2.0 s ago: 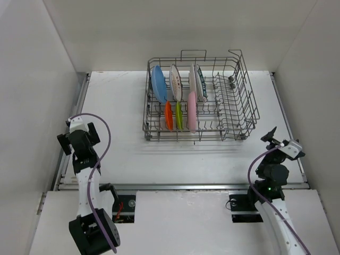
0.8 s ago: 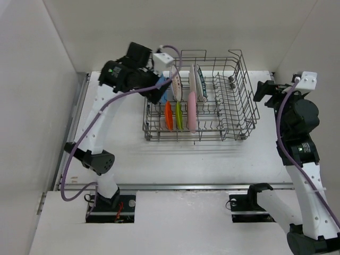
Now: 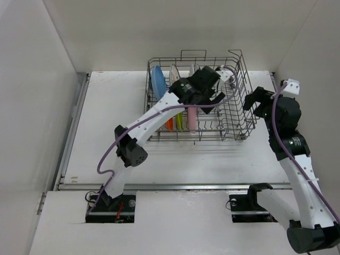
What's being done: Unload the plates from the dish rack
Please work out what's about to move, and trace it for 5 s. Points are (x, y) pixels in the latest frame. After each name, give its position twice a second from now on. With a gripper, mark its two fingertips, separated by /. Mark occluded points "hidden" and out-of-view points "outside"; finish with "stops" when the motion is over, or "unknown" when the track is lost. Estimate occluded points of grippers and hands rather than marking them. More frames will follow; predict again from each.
pink plate: (192, 112) (192, 112) (187, 112) (186, 112) (183, 112) (180, 104) (155, 89) (118, 92) (117, 103) (119, 109) (118, 113)
green plate: (178, 115) (178, 115) (177, 116) (176, 117) (172, 119) (170, 120) (174, 118) (180, 108) (180, 105) stops
orange plate: (168, 115) (168, 115) (167, 116) (166, 116) (162, 117) (160, 118) (164, 117) (169, 107) stops
white plate with teal lettered rim: (201, 83) (201, 83) (201, 84) (202, 86) (202, 88) (202, 91) (202, 88) (203, 77) stops
white plate with thin dark rim: (193, 83) (193, 83) (192, 84) (192, 85) (192, 87) hidden (193, 87) (195, 76) (194, 74) stops
white plate with orange sunburst: (176, 83) (176, 83) (176, 83) (176, 83) (174, 85) (174, 86) (177, 85) (178, 76) stops
blue plate: (159, 84) (159, 84) (159, 84) (159, 84) (158, 84) (157, 84) hidden (162, 77) stops
wire dish rack: (199, 99) (199, 99) (197, 100) (196, 101) (194, 103) (192, 105) (195, 104) (198, 93) (199, 90) stops
robot's left gripper: (192, 91)/(207, 105) (187, 95)/(197, 105) (185, 99)/(187, 100) (186, 99)/(188, 101) (184, 97)/(186, 99) (176, 83)/(177, 84) (139, 62)/(141, 63) (101, 86)/(102, 85) (102, 101)/(103, 101) (103, 106)/(105, 106) (97, 113)/(103, 111)
robot's right gripper: (247, 95)/(266, 101) (250, 99)/(270, 106) (246, 102)/(266, 109) (246, 101)/(263, 105) (244, 101)/(261, 104) (242, 102)/(245, 102) (248, 98)/(249, 98) (246, 77)/(258, 77) (230, 62)/(251, 60) (182, 102)/(196, 97) (171, 105)/(181, 102)

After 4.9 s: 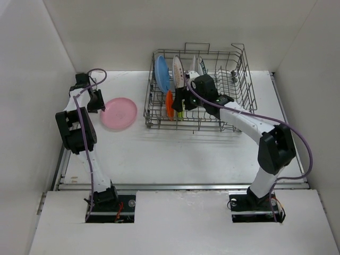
green plate: (180, 105) (180, 102) (190, 84) (184, 131) (189, 157) (193, 161) stops
orange plate: (169, 105) (171, 105) (172, 105) (172, 105) (172, 105) (172, 104) (172, 103) (174, 98) (176, 100) (175, 105) (175, 105)
robot's left gripper: (98, 112)/(104, 111) (93, 111)/(100, 109) (88, 101)/(95, 99) (127, 90)/(139, 92) (159, 98)/(173, 106) (161, 99)/(175, 106) (169, 104)/(174, 105) (169, 91)/(173, 92) (167, 81)/(168, 82) (167, 94)/(174, 98) (167, 90)/(175, 97)
robot's right gripper: (172, 107)/(183, 103) (177, 102)/(178, 102) (188, 82)/(189, 82) (183, 143)/(184, 143) (186, 165)/(187, 164) (176, 172)/(188, 161) (173, 164)/(190, 156) (194, 141)/(214, 140) (196, 140)/(216, 140) (199, 142)/(219, 143) (198, 145)/(217, 144)

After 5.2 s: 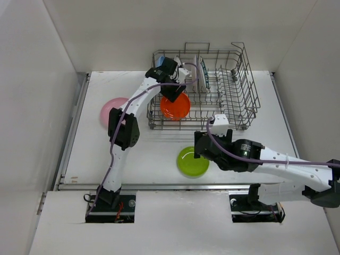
orange plate: (175, 105) (174, 96) (174, 88) (181, 108) (194, 155) (194, 161) stops
white plate with teal lettered rim: (204, 75) (205, 74) (205, 74) (205, 74) (205, 74) (205, 74) (205, 74) (205, 74) (205, 74) (205, 74) (198, 70)
robot's left gripper: (166, 94)/(174, 101) (168, 97)/(169, 97) (164, 76)/(165, 76) (176, 113)/(177, 114) (189, 144)/(189, 145) (185, 144)/(191, 154) (165, 110)/(177, 119) (106, 97)/(125, 97) (95, 100)/(114, 98) (87, 103)/(106, 100) (86, 104)/(106, 100)
robot's right gripper: (196, 146)/(216, 145) (194, 147)/(214, 144) (191, 142)/(211, 139) (210, 128)/(229, 132) (213, 127)/(233, 132) (213, 128)/(232, 133) (228, 92)/(250, 100) (200, 73)/(214, 74) (201, 75)/(211, 75) (201, 82)/(209, 81) (201, 76)/(202, 75)

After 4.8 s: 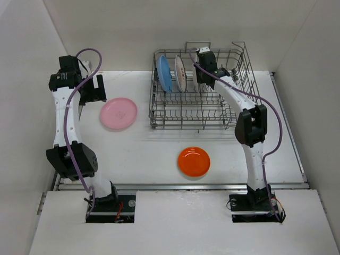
white plate with teal lettered rim: (205, 74) (185, 64) (130, 115) hidden (149, 149) stops
white plate with thin dark rim: (196, 73) (196, 73) (196, 73) (196, 73) (196, 73) (196, 73) (196, 73) (194, 69) (180, 52) (136, 121) (147, 150)
robot's left gripper: (86, 104)/(106, 100) (86, 103)/(106, 100) (75, 104)/(97, 100) (66, 110)/(90, 104) (66, 109)/(90, 102) (68, 109)/(91, 102) (71, 108)/(93, 103) (71, 108)/(93, 103) (71, 108)/(94, 103) (70, 109)/(94, 105) (72, 110)/(95, 106)
robot's right gripper: (201, 78)/(202, 78) (213, 49)/(215, 49) (143, 128)/(143, 127) (146, 160)/(147, 159) (145, 172)/(148, 162) (150, 99)/(167, 89) (184, 70)/(200, 70) (195, 79)/(196, 79) (193, 57)/(194, 57) (148, 155)/(148, 153) (156, 158)/(156, 157)

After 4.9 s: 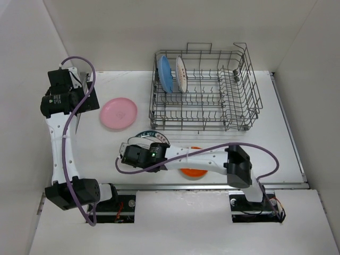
white plate with thin dark rim: (147, 150) (152, 149) (154, 148) stops
white plate with orange sunburst: (181, 74) (181, 74) (181, 74) (181, 74) (182, 73) (190, 48) (145, 99) (151, 137) (156, 148) stops
robot's left gripper: (72, 110)/(95, 105) (72, 110)/(95, 105) (72, 111)/(96, 106) (72, 110)/(95, 106) (73, 111)/(95, 108) (73, 111)/(95, 108) (71, 109)/(94, 106) (74, 108)/(97, 104) (75, 108)/(97, 104) (106, 85)/(127, 86) (149, 71)/(168, 78)
robot's right gripper: (154, 159)/(155, 158) (150, 166)/(155, 151) (147, 131)/(157, 116) (173, 66)/(186, 64) (179, 78)/(179, 78) (184, 61)/(185, 61) (156, 114)/(156, 114) (159, 156)/(160, 155) (153, 164)/(161, 147) (176, 114)/(195, 106) (236, 75)/(256, 82)

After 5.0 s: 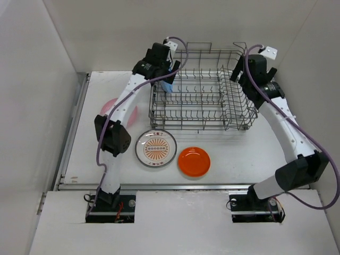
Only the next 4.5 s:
blue plate: (165, 74) (166, 74) (166, 75) (165, 70) (148, 62) (121, 81) (116, 108) (119, 112) stops
robot's left gripper: (151, 70)/(169, 77) (156, 72)/(164, 76) (161, 71)/(163, 72) (159, 70)/(161, 71) (155, 43)/(157, 44) (92, 77)/(94, 77) (105, 105)/(108, 104) (95, 107)/(113, 104) (32, 112)/(54, 100) (49, 115)/(70, 104)
robot's right gripper: (238, 74)/(257, 82) (241, 75)/(259, 82) (243, 75)/(260, 81) (242, 73)/(260, 79) (244, 70)/(262, 76) (217, 71)/(236, 72) (209, 70)/(228, 69) (217, 64)/(237, 64) (290, 80)/(314, 93) (300, 104)/(322, 119)

